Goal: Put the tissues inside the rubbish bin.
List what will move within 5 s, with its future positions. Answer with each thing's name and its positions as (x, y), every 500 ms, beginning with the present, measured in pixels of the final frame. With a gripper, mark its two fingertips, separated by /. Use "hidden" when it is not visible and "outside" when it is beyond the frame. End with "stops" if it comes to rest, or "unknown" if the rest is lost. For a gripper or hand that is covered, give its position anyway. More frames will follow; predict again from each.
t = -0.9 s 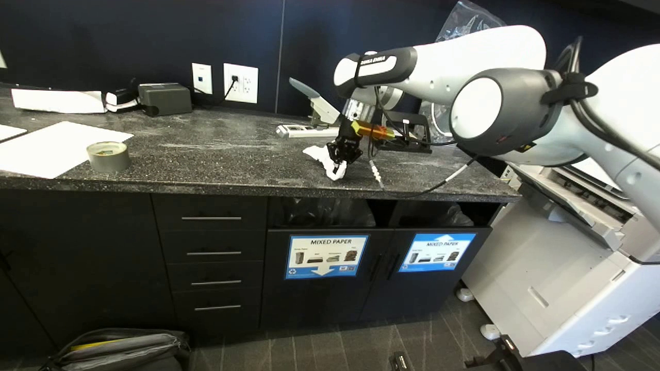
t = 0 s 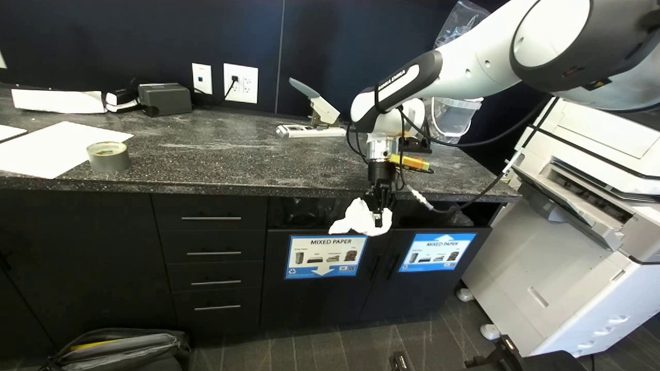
crumpled white tissue: (360, 220) (349, 239) (349, 242) (343, 228) (337, 214) (337, 208) (338, 209) (333, 209) (327, 208) hidden hidden
gripper: (382, 226)/(381, 227) (368, 249)/(366, 249) (363, 256)/(361, 256) (350, 257)/(348, 257) (342, 237)/(340, 237) (344, 220)/(342, 220) (343, 217)/(342, 217) (330, 215)/(329, 215) (328, 214)/(316, 212) (333, 212)/(310, 209) (345, 206)/(322, 206)

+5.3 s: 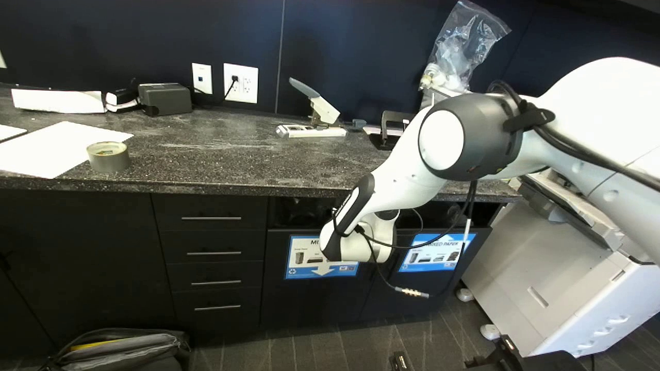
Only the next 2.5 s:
gripper: (354, 211)/(331, 213) (368, 214)/(345, 219) (404, 214)/(381, 219) (466, 198)/(440, 202) (523, 182)/(491, 181) (538, 172)/(506, 169)

